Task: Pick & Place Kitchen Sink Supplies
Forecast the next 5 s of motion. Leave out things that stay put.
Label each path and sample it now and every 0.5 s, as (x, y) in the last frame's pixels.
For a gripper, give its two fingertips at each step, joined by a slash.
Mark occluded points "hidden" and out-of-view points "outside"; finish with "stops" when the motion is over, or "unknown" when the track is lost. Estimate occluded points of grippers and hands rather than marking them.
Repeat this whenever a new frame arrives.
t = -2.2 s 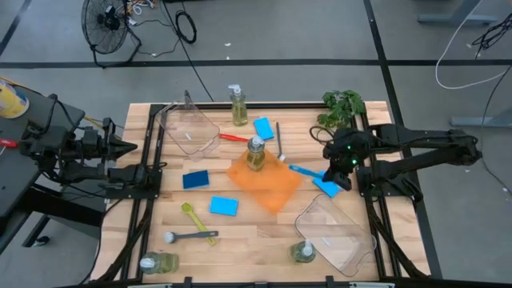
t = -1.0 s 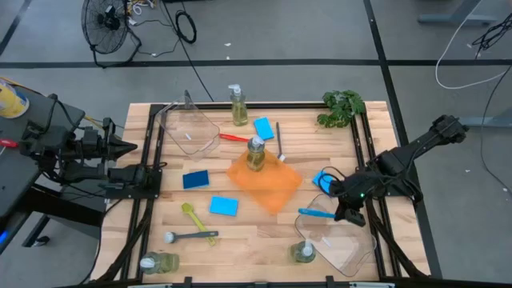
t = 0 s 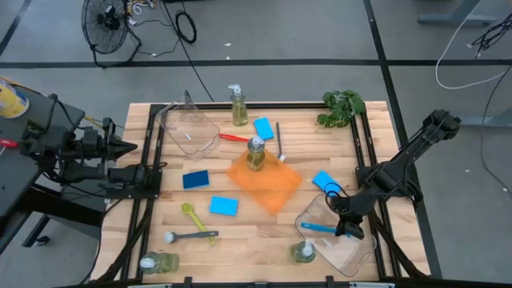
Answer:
blue dish brush: (329, 230) (328, 239) (326, 245) stops
robot's right gripper: (337, 236)/(336, 235) (338, 238)/(337, 235) (335, 235)/(334, 230) (322, 209)/(321, 199) (301, 165)/(306, 157) (289, 152)/(295, 146) (283, 149)/(291, 144) (278, 141)/(286, 137) (278, 140)/(286, 136) (277, 141)/(284, 138) (275, 143)/(281, 142)

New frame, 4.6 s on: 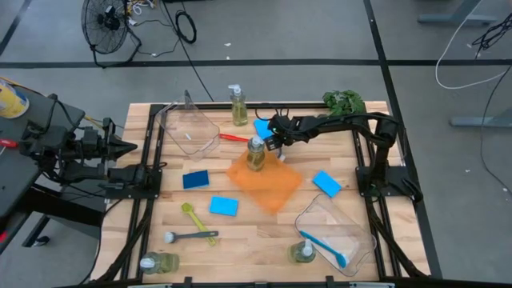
gray dish brush: (280, 143) (280, 143) (284, 140) (290, 138) (297, 135) (308, 163) (320, 191) (327, 210) (328, 218) (330, 224) (334, 229)
robot's right gripper: (276, 142)/(284, 139) (276, 143)/(280, 142) (280, 139)/(281, 139) (290, 125)/(290, 125) (296, 136)/(296, 136) (308, 174)/(308, 174) (324, 201)/(324, 201) (333, 213)/(333, 212) (335, 218)/(335, 217) (333, 229)/(333, 229) (336, 232)/(336, 228)

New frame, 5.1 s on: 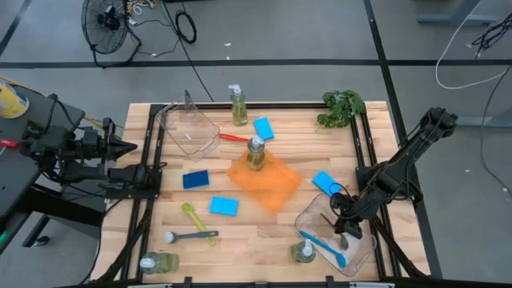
robot's right gripper: (336, 233)/(335, 227) (336, 234)/(333, 223) (322, 207)/(321, 196) (320, 178)/(323, 168) (323, 166)/(328, 157) (317, 170)/(322, 162) (311, 170)/(316, 163) (306, 182)/(306, 173) (310, 198)/(303, 187) (328, 229)/(315, 218) (328, 244)/(315, 234)

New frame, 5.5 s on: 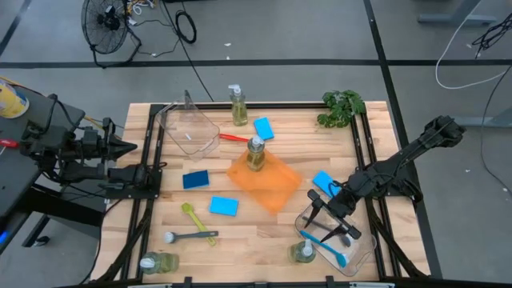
soap pump bottle: (302, 253) (302, 253) (302, 253) (302, 253) (302, 253) (300, 253) (294, 243) (288, 233) (281, 221) (276, 192) (275, 176)
robot's right gripper: (320, 243)/(306, 229) (323, 259)/(305, 245) (314, 259)/(298, 245) (312, 261)/(296, 246) (311, 260)/(297, 248) (307, 257)/(301, 252) (304, 257)/(299, 252) (294, 248)/(290, 242) (288, 224)/(284, 218) (283, 191)/(280, 184) (280, 175)/(278, 169)

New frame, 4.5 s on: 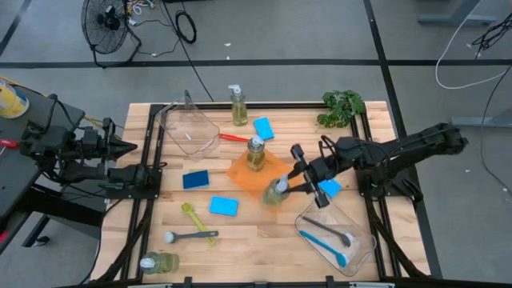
soap pump bottle: (276, 192) (275, 176) (276, 178) (275, 180) (273, 184) (274, 186) (275, 187) (275, 189) (277, 187) (281, 180) (284, 176)
robot's right gripper: (283, 191)/(280, 184) (280, 175)/(278, 169) (279, 177)/(277, 171) (277, 177)/(276, 171) (272, 182)/(270, 176) (275, 184)/(274, 179) (276, 183)/(274, 178) (276, 186)/(275, 181) (277, 187)/(276, 181) (283, 179)/(282, 173) (286, 172)/(285, 166)

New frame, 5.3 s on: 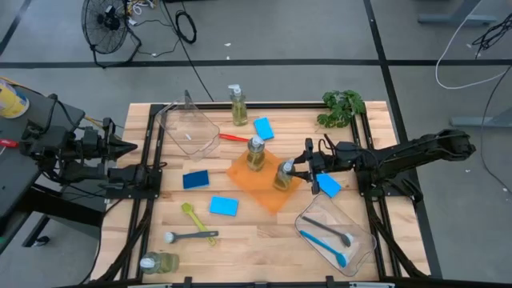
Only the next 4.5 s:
robot's right gripper: (286, 174)/(285, 165) (288, 175)/(286, 159) (296, 173)/(294, 156) (300, 160)/(299, 142) (286, 132)/(289, 119) (273, 119)/(282, 109) (266, 118)/(275, 110) (266, 125)/(275, 118) (263, 124)/(272, 118) (265, 126)/(275, 121)

